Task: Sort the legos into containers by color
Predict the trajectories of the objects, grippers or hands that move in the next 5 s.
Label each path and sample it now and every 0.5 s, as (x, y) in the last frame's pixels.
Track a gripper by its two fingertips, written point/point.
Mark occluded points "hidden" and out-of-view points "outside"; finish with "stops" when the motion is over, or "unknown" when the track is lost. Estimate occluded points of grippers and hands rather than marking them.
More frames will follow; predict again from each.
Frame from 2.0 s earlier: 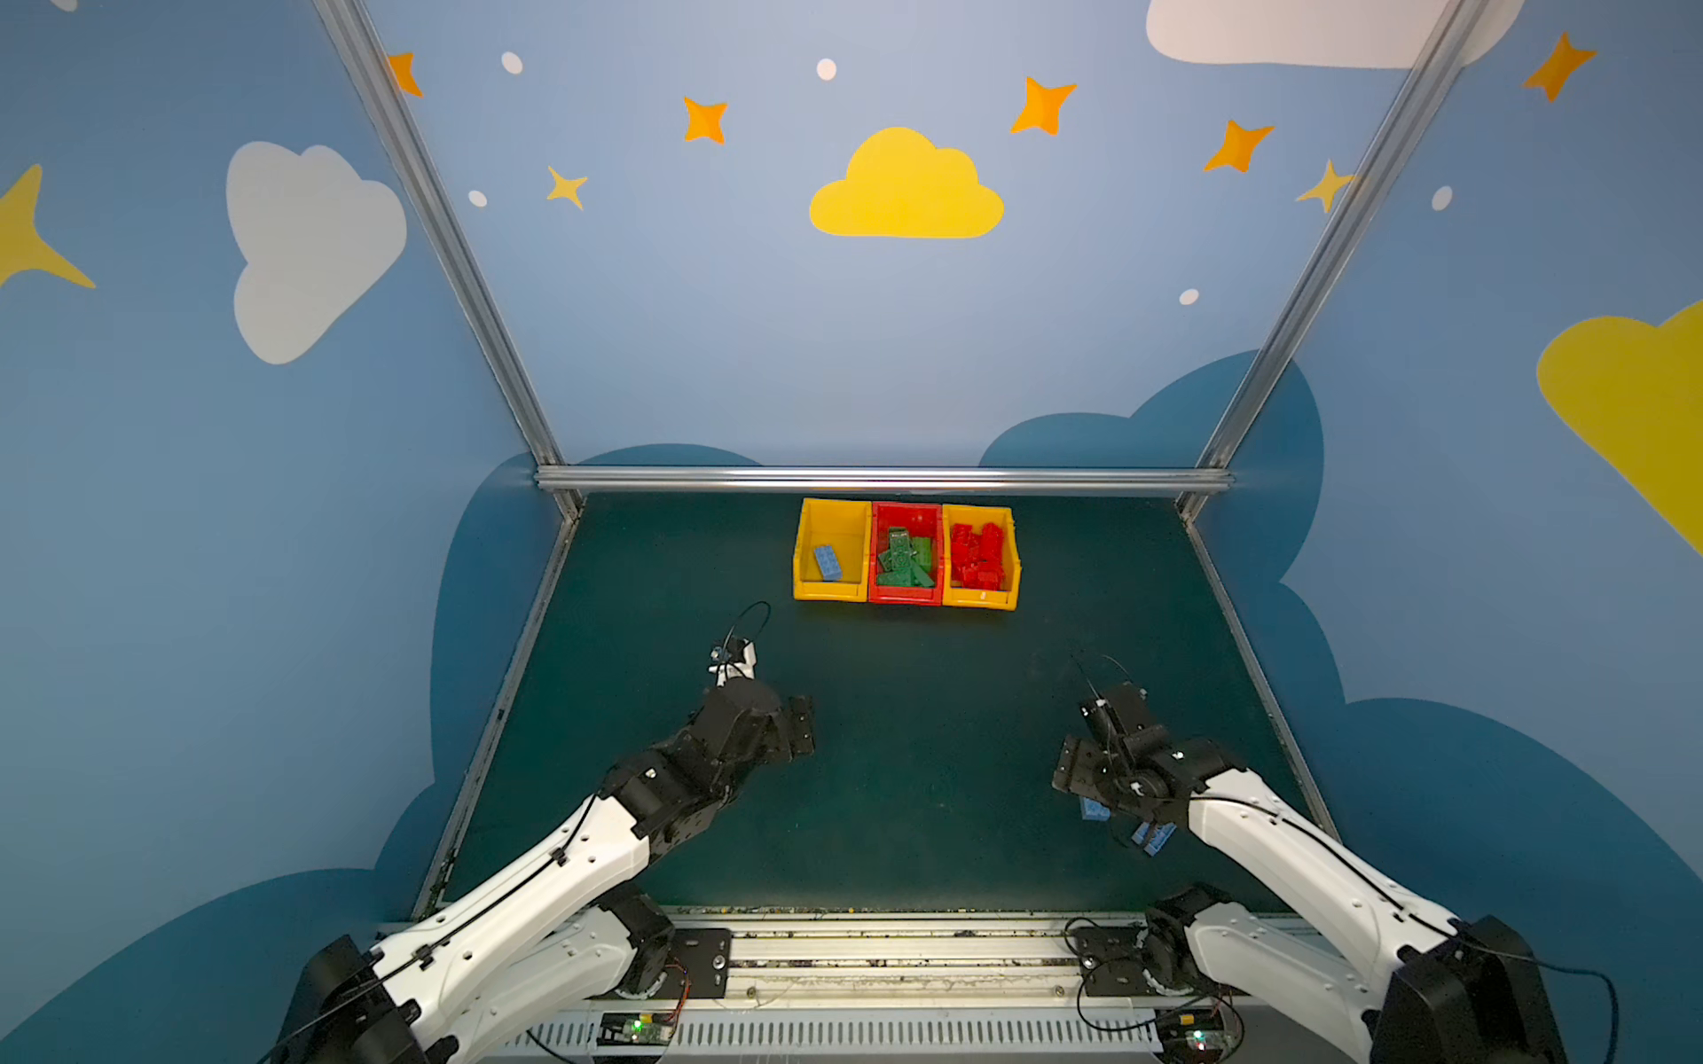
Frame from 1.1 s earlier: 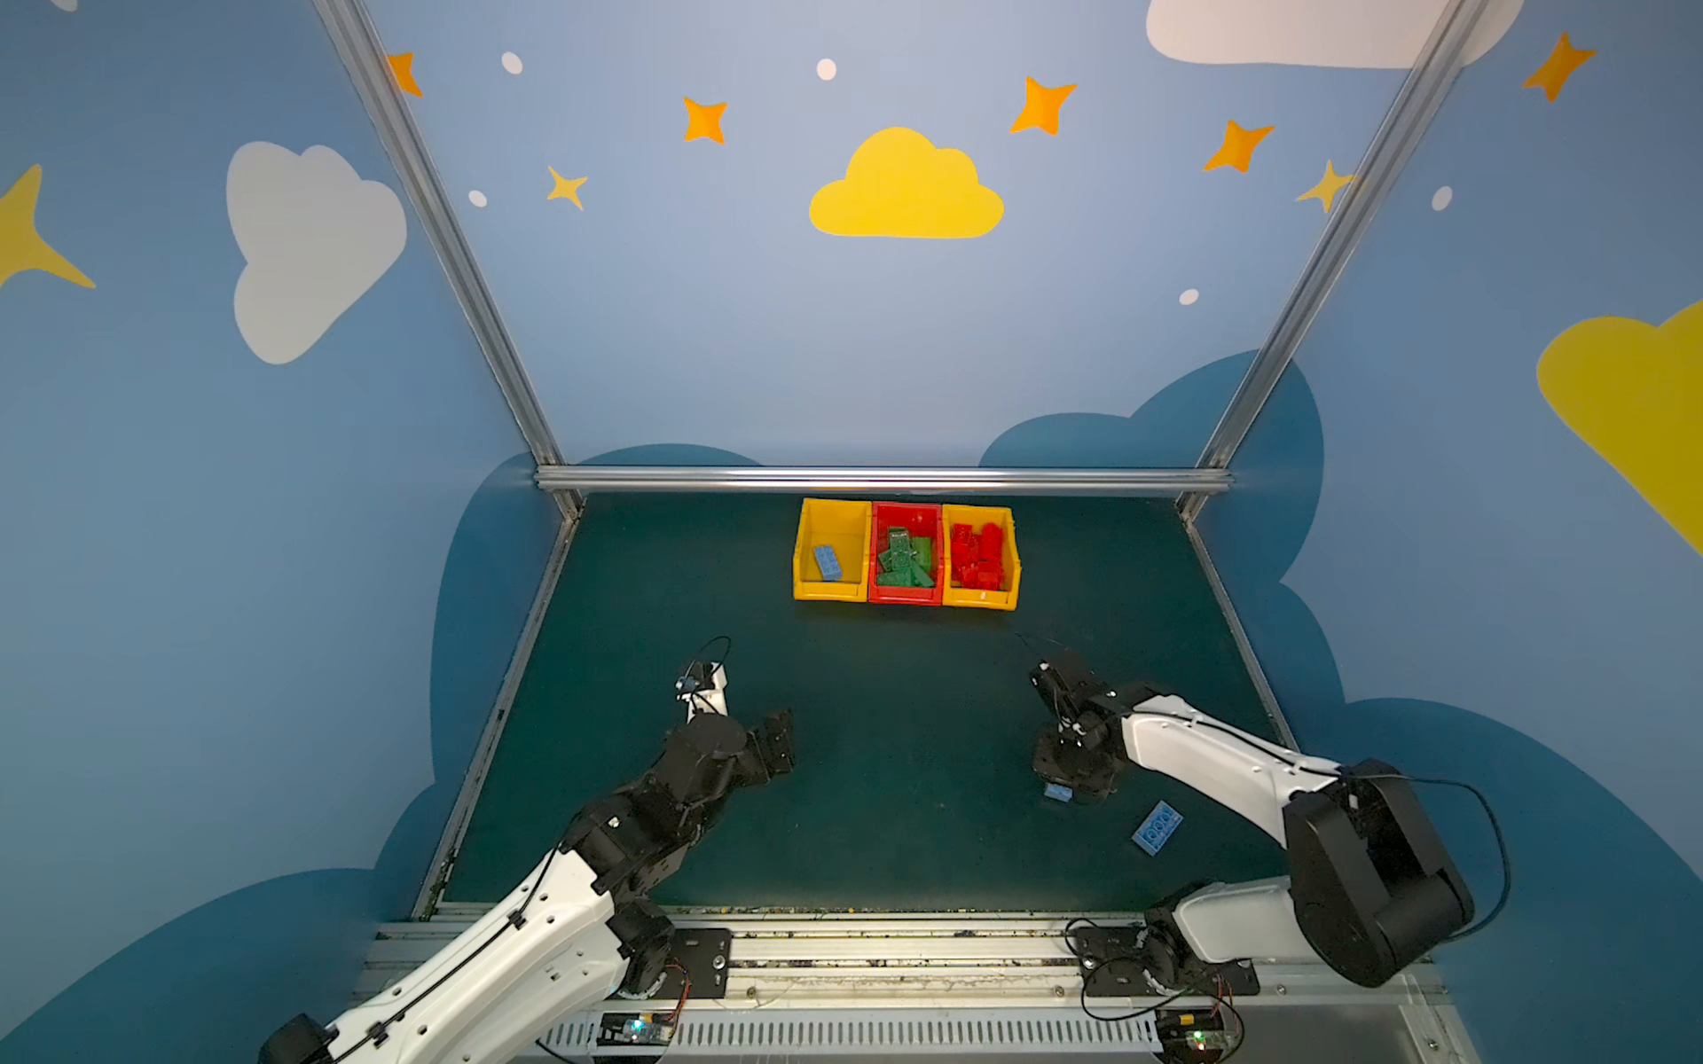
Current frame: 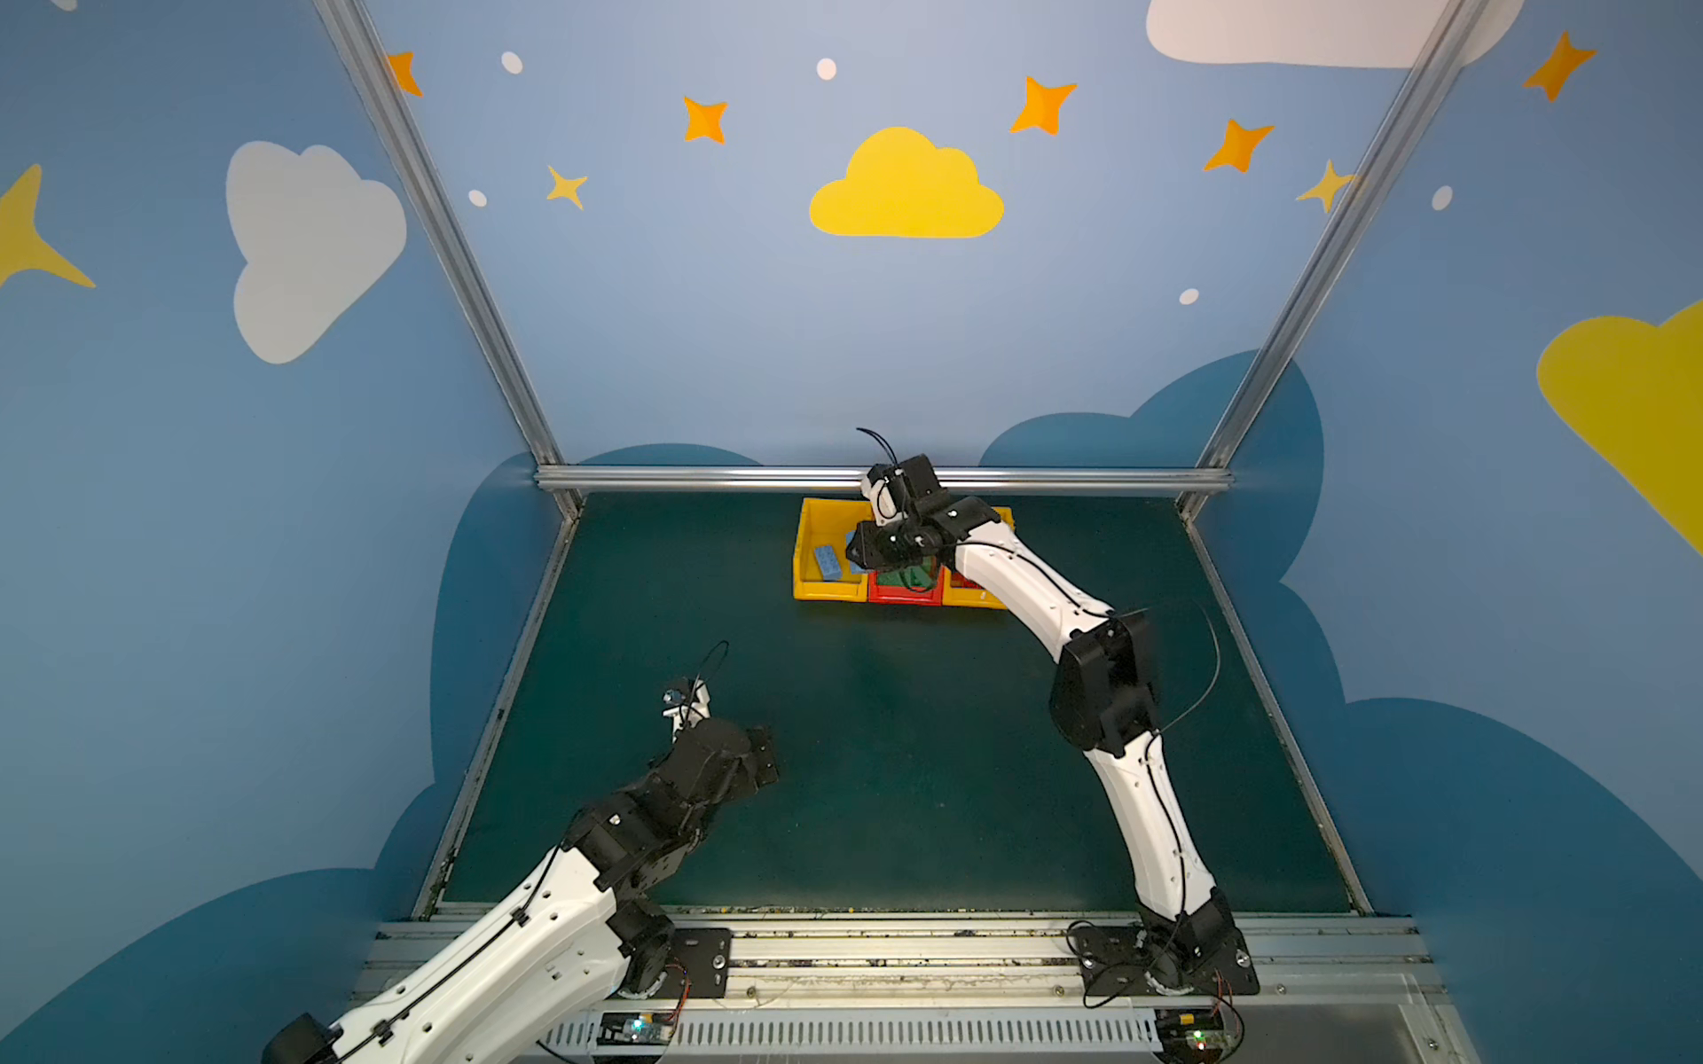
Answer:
blue lego brick: hidden (1158, 827) (1158, 827) (1158, 827) (1158, 827) (1158, 827) (1152, 824) (1144, 821) (1123, 810) (1068, 775) (952, 667)
right gripper: (849, 553)/(865, 540) (846, 532)/(857, 511) (838, 529)/(851, 508) (833, 532)/(838, 505) (935, 580)/(958, 573) (1096, 713)/(1163, 763) (1115, 747)/(1174, 797) (1121, 770)/(1172, 815) (1108, 780)/(1150, 813) (1056, 751)/(1094, 780) (945, 647)/(973, 672)

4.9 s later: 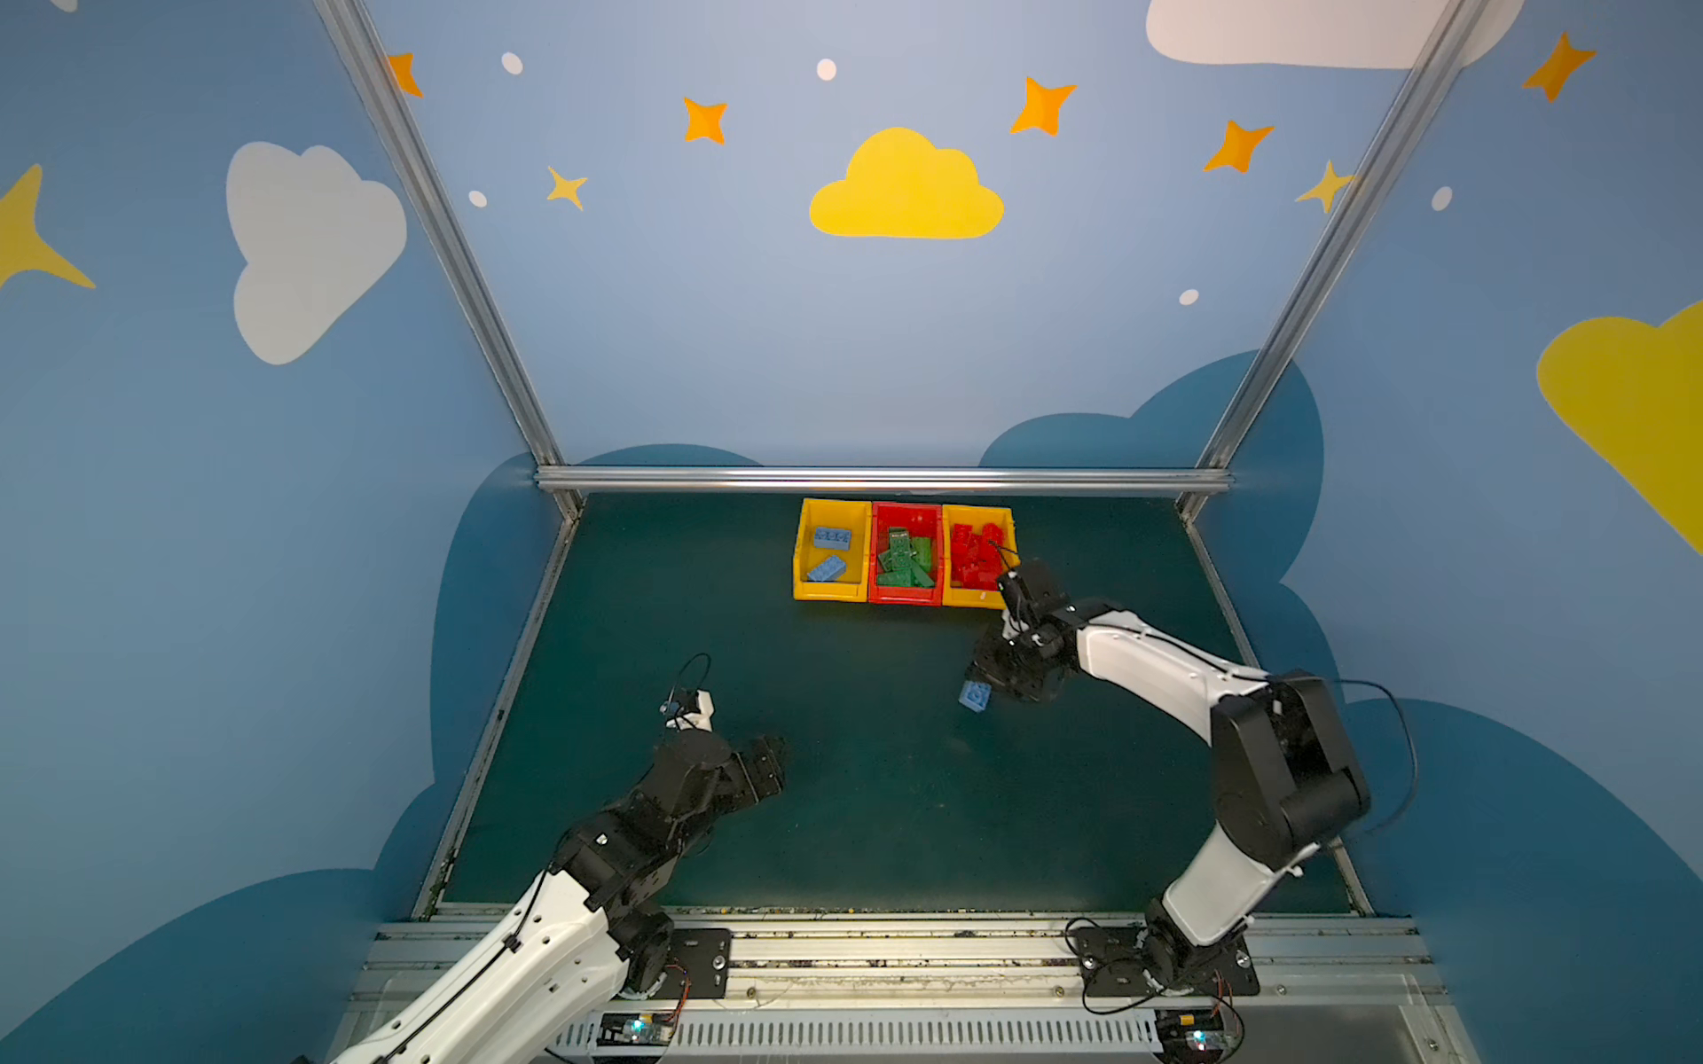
blue lego brick: (977, 692) (851, 569) (829, 539) (821, 538) (817, 553) stops
blue lego brick: hidden hidden hidden hidden hidden (697, 769) (695, 772) (692, 778) (717, 735) (780, 625) (835, 543)
left gripper: (772, 739)/(782, 787) (764, 726)/(772, 777) (753, 724)/(765, 771) (736, 728)/(752, 772) (711, 744)/(720, 787) (716, 730)/(689, 801) (713, 736)/(677, 802) (704, 757)/(678, 794) (728, 717)/(703, 748) (790, 609)/(764, 636) (846, 529)/(822, 548)
right gripper: (971, 670)/(1001, 697) (841, 556)/(865, 572) (821, 530)/(842, 551) (822, 533)/(843, 560) (859, 582)/(882, 610) (899, 656)/(915, 684) (922, 686)/(937, 714) (932, 686)/(950, 715) (943, 689)/(959, 720) (958, 697)/(974, 731) (977, 705)/(995, 745)

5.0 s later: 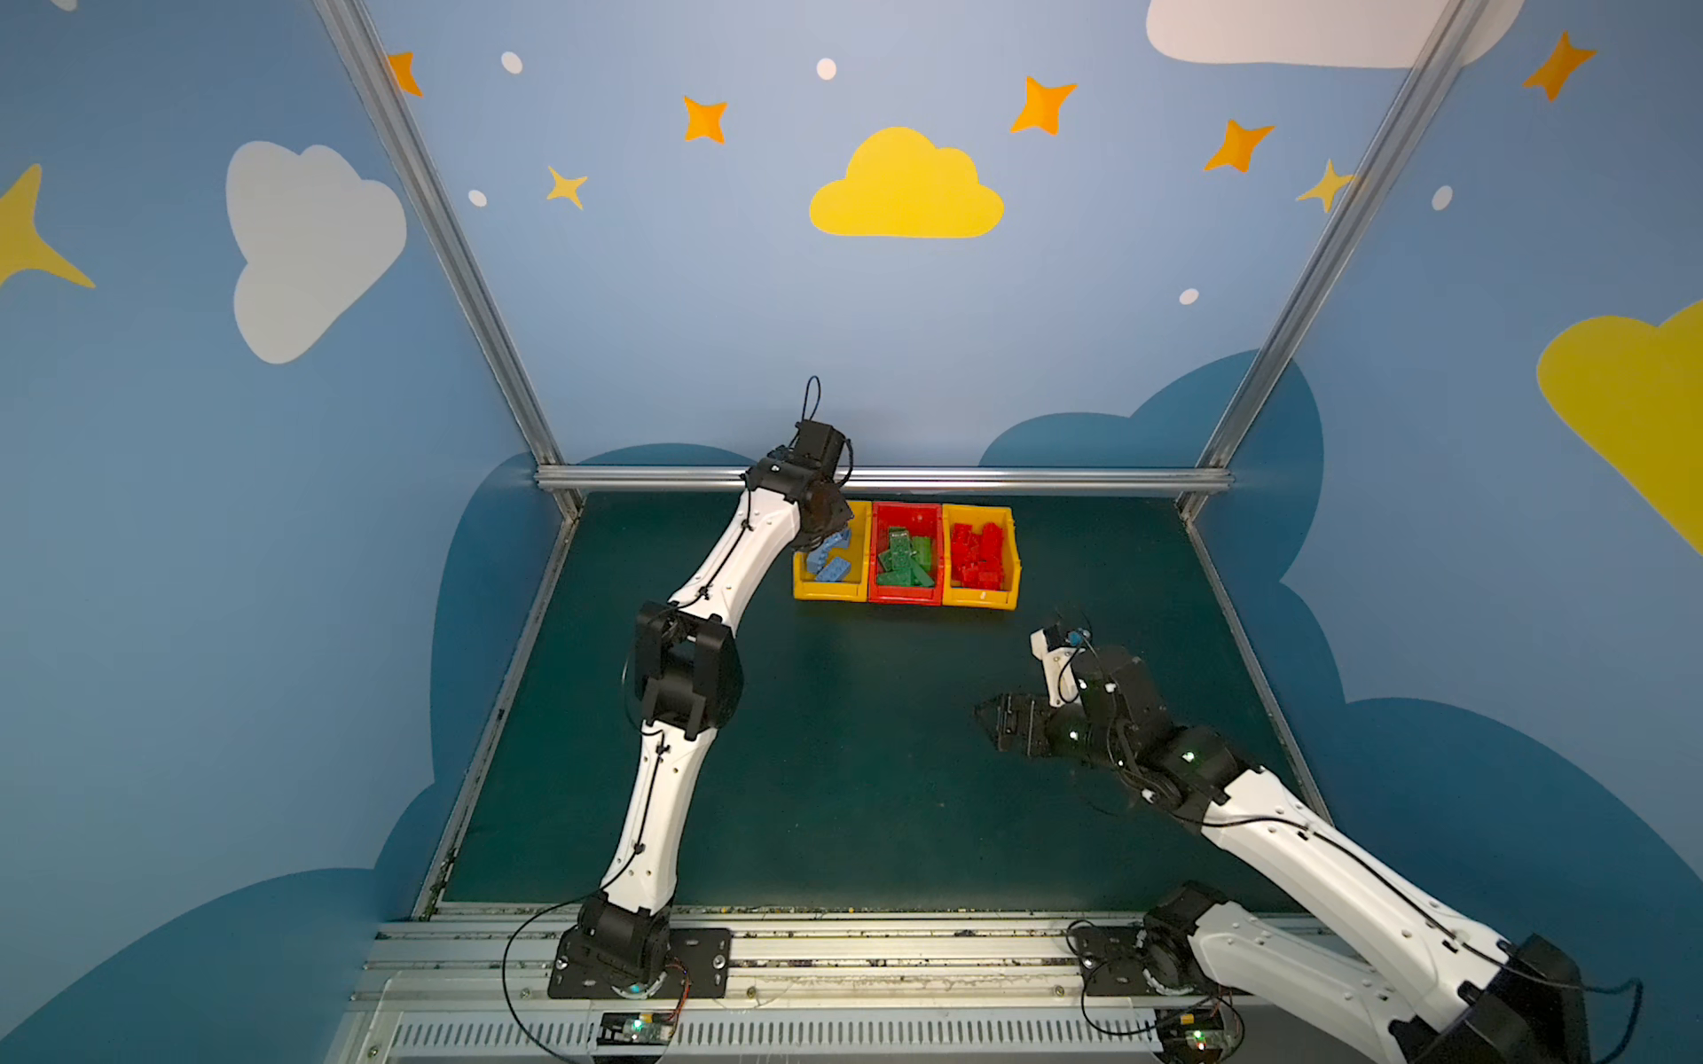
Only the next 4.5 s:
left gripper: (846, 529)/(822, 548) (857, 535)/(827, 559) (878, 533)/(846, 554) (791, 647)/(756, 712) (726, 729)/(676, 771) (710, 692)/(599, 737) (694, 676)/(596, 716) (697, 644)/(601, 673) stops
right gripper: (977, 705)/(995, 745) (998, 705)/(1014, 747) (1015, 709)/(1028, 756) (1085, 705)/(1081, 758) (1091, 729)/(1078, 777) (1086, 724)/(1088, 761) (1078, 681)/(1083, 718) (1086, 654)/(1094, 697) stops

